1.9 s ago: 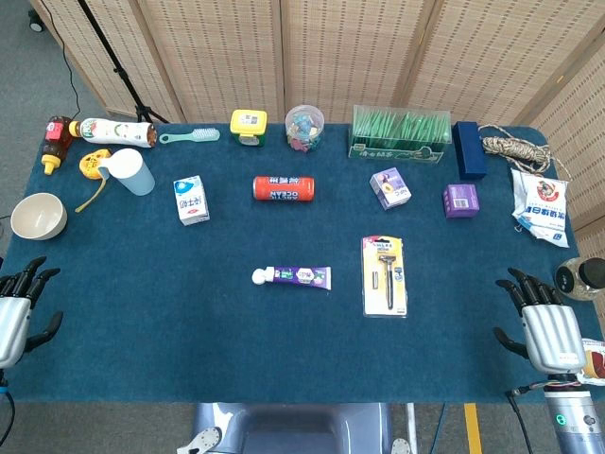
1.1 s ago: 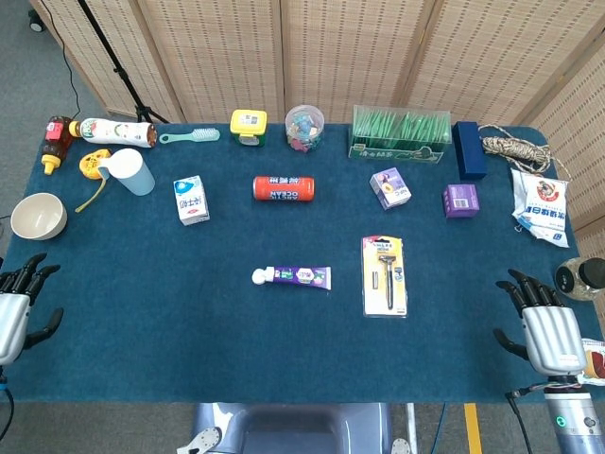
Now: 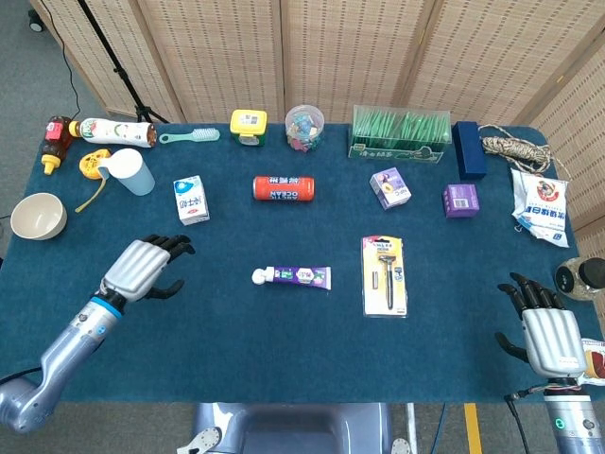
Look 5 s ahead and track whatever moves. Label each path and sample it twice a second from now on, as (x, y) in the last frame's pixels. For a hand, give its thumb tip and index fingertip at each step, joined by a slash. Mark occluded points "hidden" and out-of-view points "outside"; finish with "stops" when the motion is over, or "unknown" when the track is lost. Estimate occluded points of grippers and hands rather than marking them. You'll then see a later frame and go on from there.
purple toothpaste tube: (293, 276) (293, 276) (293, 276) (293, 276) (291, 276) (283, 274) (223, 248) (221, 253) (237, 259) (250, 275) (255, 282)
left hand: (182, 282)/(194, 252) (219, 280)/(232, 253) (255, 284)/(266, 258) (270, 284)/(280, 260) (270, 283)/(277, 263) (259, 277)/(267, 259) (204, 254)/(211, 235) (212, 262)/(221, 244) (233, 272)/(256, 233) (240, 276)/(261, 240) (246, 292)/(266, 266)
right hand: (497, 334)/(498, 286) (501, 335)/(503, 288) (510, 338)/(515, 290) (519, 341)/(525, 292) (523, 341)/(529, 293) (523, 340)/(529, 292) (516, 339)/(522, 291) (520, 340)/(527, 292) stops

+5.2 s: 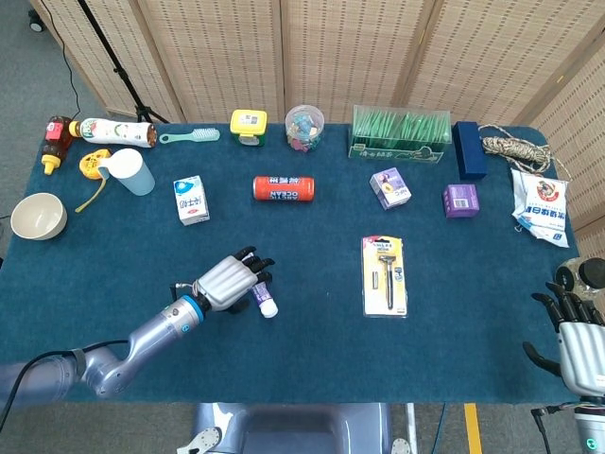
purple toothpaste tube: (255, 282) (255, 282) (252, 281) (244, 280) (243, 280) (245, 281) (242, 282) (235, 286) (222, 280) (211, 265) (219, 252)
left hand: (249, 302)/(270, 280) (256, 303)/(273, 285) (255, 302)/(268, 288) (250, 301)/(260, 287) (248, 299)/(260, 283) (249, 297)/(264, 279) (248, 299)/(259, 285) (244, 301)/(252, 285) (234, 291)/(240, 276) (223, 276)/(230, 261) (232, 264)/(239, 250)
right hand: (525, 343)/(532, 295) (529, 346)/(538, 297) (529, 346)/(538, 297) (527, 345)/(536, 297) (529, 345)/(537, 297) (531, 346)/(539, 298) (531, 347)/(540, 298) (529, 346)/(538, 297) (510, 338)/(516, 290) (469, 325)/(469, 279) (418, 318)/(411, 275)

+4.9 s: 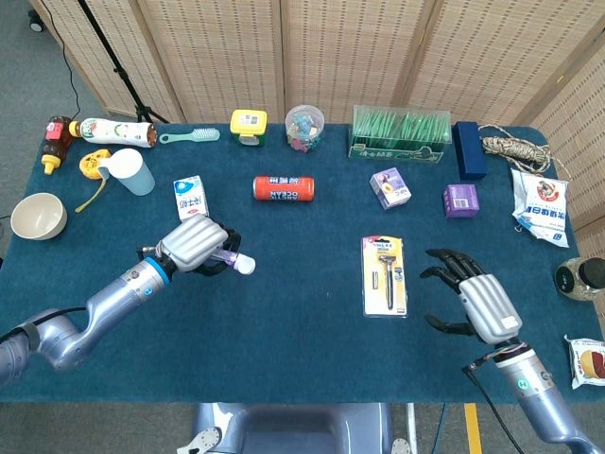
purple toothpaste tube: (214, 253) (241, 249) (264, 248) (284, 249) (289, 249) (288, 248) (287, 249) (285, 248) (282, 244) (279, 237) (293, 241)
left hand: (227, 265)/(233, 251) (253, 261)/(262, 247) (276, 261)/(285, 247) (294, 260)/(302, 247) (301, 260)/(308, 247) (299, 260)/(306, 247) (299, 260)/(306, 247) (298, 259)/(306, 245) (295, 255)/(301, 241) (291, 248)/(298, 233) (305, 252)/(312, 237)
right hand: (426, 317)/(421, 275) (386, 321)/(372, 274) (366, 315)/(350, 271) (356, 309)/(338, 262) (349, 311)/(331, 265) (346, 313)/(327, 267) (344, 314)/(326, 268) (345, 310)/(329, 262) (355, 304)/(342, 246) (363, 287)/(365, 231) (382, 263)/(382, 228)

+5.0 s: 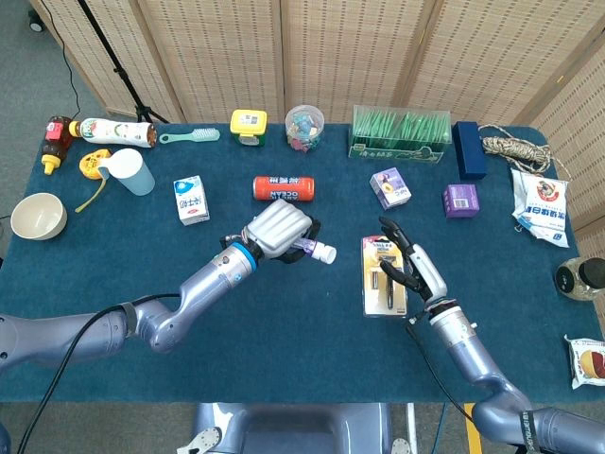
purple toothpaste tube: (293, 241) (313, 248) (325, 253) (334, 255) (341, 257) (339, 256) (339, 258) (339, 255) stops
left hand: (305, 252)/(312, 237) (323, 258)/(331, 245) (336, 264)/(344, 249) (345, 267)/(352, 252) (351, 269)/(359, 254) (350, 268)/(358, 253) (351, 269)/(360, 254) (352, 266)/(359, 250) (352, 264)/(360, 248) stops
right hand: (382, 263)/(382, 228) (385, 251)/(382, 219) (389, 242)/(380, 224) (389, 240)/(380, 222) (382, 238)/(377, 220) (367, 238)/(369, 219) (363, 236)/(366, 216) (371, 229)/(366, 214) (374, 226)/(365, 213) (377, 223)/(366, 212) (383, 220)/(366, 211)

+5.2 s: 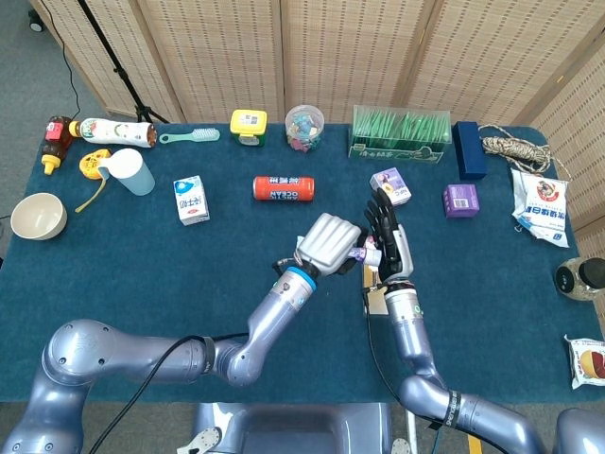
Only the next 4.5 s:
purple toothpaste tube: (339, 251) (339, 251) (331, 252) (309, 262) (295, 270) (299, 273) stops
left hand: (355, 260)/(361, 245) (355, 260)/(361, 245) (347, 261)/(353, 247) (324, 272)/(331, 257) (308, 280)/(316, 265) (295, 270)/(312, 238) (245, 258)/(262, 220) (168, 257)/(176, 220) (119, 273)/(122, 235) (105, 293)/(108, 254)
right hand: (385, 219)/(366, 211) (384, 218)/(365, 210) (386, 217)/(374, 208) (400, 217)/(396, 203) (414, 215)/(414, 202) (420, 218)/(430, 199) (420, 239)/(443, 193) (435, 266)/(458, 202) (459, 291)/(477, 223) (479, 311)/(497, 242)

